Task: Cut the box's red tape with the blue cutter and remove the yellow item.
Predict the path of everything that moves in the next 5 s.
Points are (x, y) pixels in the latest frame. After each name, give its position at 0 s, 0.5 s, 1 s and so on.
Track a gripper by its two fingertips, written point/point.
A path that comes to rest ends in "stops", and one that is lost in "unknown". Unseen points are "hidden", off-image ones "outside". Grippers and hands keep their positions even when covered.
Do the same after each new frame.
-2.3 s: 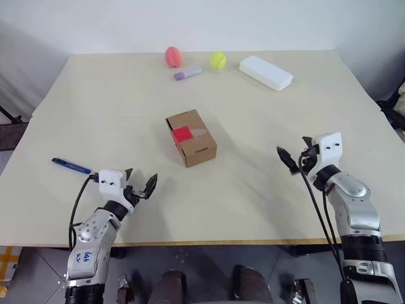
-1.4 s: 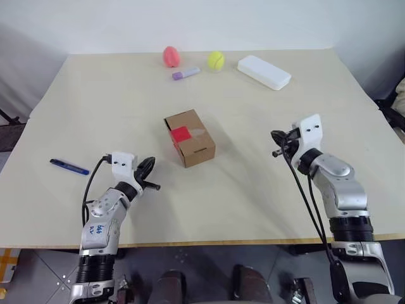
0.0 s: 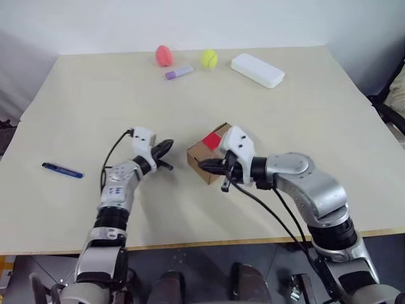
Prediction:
cardboard box with red tape: (216, 153) (218, 156) (218, 159) (221, 164) (233, 169) (235, 169) (232, 169) stops
blue cutter: (63, 170) (64, 169) (65, 169) (67, 168) (73, 164) (71, 165) (66, 168) (65, 168) (66, 167) hidden hidden
left gripper: (172, 139)/(173, 141) (171, 147)/(172, 149) (180, 151)/(182, 154) (190, 154)/(191, 157) (201, 155)/(202, 158) (181, 154)/(187, 159) (128, 151)/(150, 159) (78, 161)/(111, 160) (49, 172)/(82, 165) (54, 179)/(79, 166) (63, 179)/(81, 165)
right gripper: (198, 165)/(199, 163) (217, 157)/(217, 155) (233, 166)/(234, 163) (247, 177)/(248, 174) (257, 186)/(258, 183) (289, 168)/(292, 165) (272, 136)/(291, 123) (247, 121)/(267, 104) (236, 116)/(254, 97) (231, 119)/(248, 100) (230, 122)/(247, 102)

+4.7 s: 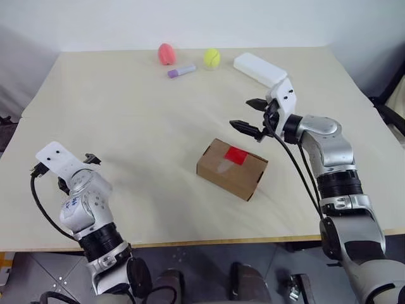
blue cutter: hidden hidden hidden hidden hidden (105, 155) (139, 173) (157, 209) (165, 215) (166, 215) (166, 211)
left gripper: (61, 180)/(84, 165) (64, 178)/(79, 166) (67, 174)/(74, 168) (69, 173)/(73, 168) (73, 169)/(76, 166) (97, 161)/(102, 160) (133, 176)/(137, 181) (149, 207)/(150, 214) (158, 212)/(158, 219) (159, 212)/(159, 219) (159, 208)/(160, 215)
right gripper: (229, 122)/(246, 102) (231, 123)/(248, 102) (234, 133)/(243, 109) (236, 136)/(242, 110) (235, 137)/(241, 112) (234, 140)/(239, 114) (232, 148)/(238, 118) (215, 171)/(219, 149) (184, 204)/(185, 200) (177, 217)/(178, 213) (174, 211)/(176, 204)

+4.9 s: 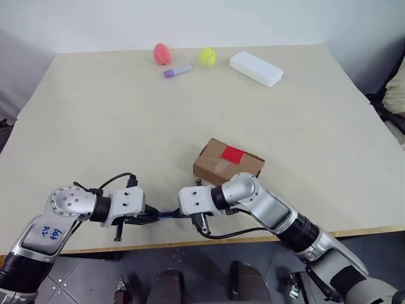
blue cutter: (166, 215) (166, 195) (165, 175) (176, 142) (180, 136) (184, 135) (187, 134) (197, 128) (219, 111) (234, 120) (239, 133)
left gripper: (159, 212)/(159, 219) (159, 193)/(160, 200) (159, 175)/(160, 181) (170, 141)/(173, 148) (175, 135)/(178, 142) (179, 133)/(182, 141) (183, 132)/(186, 139) (180, 128)/(188, 144) (173, 131)/(187, 156) (191, 147)/(199, 160) (207, 160)/(208, 163)
right gripper: (171, 216)/(173, 212) (184, 190)/(188, 172) (197, 164)/(202, 132) (198, 138)/(210, 122) (195, 140)/(204, 124) (192, 138)/(199, 126) (191, 134)/(194, 127) (200, 126)/(201, 122) (224, 111)/(224, 106) (239, 120)/(239, 116) (242, 134)/(243, 129)

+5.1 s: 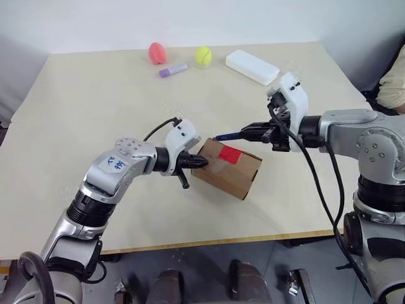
cardboard box with red tape: (226, 168) (228, 168) (229, 168) (229, 168) (229, 168) (229, 168) (229, 168) (229, 168) (231, 170) (234, 172) (234, 173)
blue cutter: (237, 136) (239, 139) (244, 139) (245, 128) (240, 134) (241, 137) (242, 132) (242, 138) (247, 142) (256, 145) (265, 151)
left gripper: (208, 160)/(208, 163) (210, 160)/(211, 163) (211, 159)/(211, 162) (213, 157)/(213, 160) (213, 157)/(213, 160) (213, 156)/(214, 160) (214, 156)/(214, 160) (214, 156)/(214, 160) (215, 157)/(215, 160) (218, 158)/(218, 161) (219, 157)/(220, 160)
right gripper: (239, 136)/(240, 132) (240, 140)/(242, 134) (246, 140)/(247, 135) (247, 129)/(249, 124) (243, 135)/(244, 130) (244, 138)/(246, 133) (246, 133)/(247, 127) (246, 139)/(247, 133) (251, 143)/(252, 137) (258, 146)/(260, 140) (267, 151)/(269, 146)

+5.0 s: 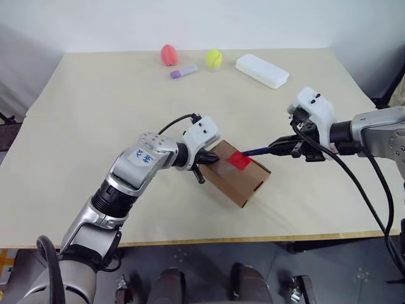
cardboard box with red tape: (234, 173) (234, 173) (234, 173) (230, 172) (230, 172) (230, 172) (230, 172) (217, 176) (201, 180) (206, 180) (206, 180)
blue cutter: (265, 151) (279, 160) (295, 131) (302, 151) (301, 159) (302, 163) (302, 163) hidden (302, 163) hidden hidden
left gripper: (219, 157)/(220, 160) (219, 157)/(220, 160) (220, 155)/(220, 159) (211, 158)/(211, 161) (185, 166)/(187, 169) (194, 178)/(194, 181) (207, 184)/(208, 187) (194, 170)/(194, 173) (184, 166)/(184, 169) (188, 163)/(188, 166) (202, 164)/(202, 167)
right gripper: (267, 151)/(269, 146) (279, 162)/(281, 157) (302, 134)/(304, 129) (308, 156)/(310, 152) (308, 157)/(315, 153) (292, 147)/(313, 132) (251, 158)/(256, 150) (232, 166)/(233, 162) (224, 175)/(227, 169) (234, 164)/(243, 149) (225, 163)/(239, 145)

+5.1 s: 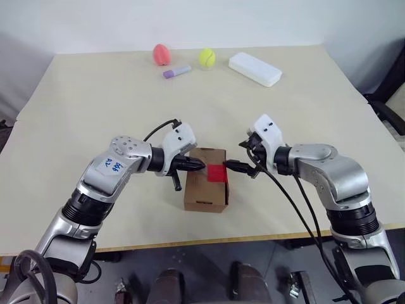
cardboard box with red tape: (206, 180) (211, 181) (215, 181) (211, 180) (207, 180) (210, 177) (216, 171) (223, 166) stops
left gripper: (205, 164)/(205, 167) (206, 166)/(206, 169) (207, 168)/(207, 170) (205, 166)/(205, 168) (204, 164)/(204, 167) (203, 163)/(203, 165) (203, 161)/(203, 163) (202, 159)/(202, 161) (198, 166)/(198, 170) (200, 160)/(200, 163) (216, 167)/(216, 170)
right gripper: (223, 163)/(239, 144) (235, 180)/(248, 159) (241, 194)/(252, 176) (227, 189)/(233, 185) (219, 181)/(221, 183) (222, 172)/(224, 174) (228, 162)/(230, 164) (233, 151)/(235, 154) (225, 143)/(228, 145) (225, 142)/(228, 144) (221, 141)/(225, 144)

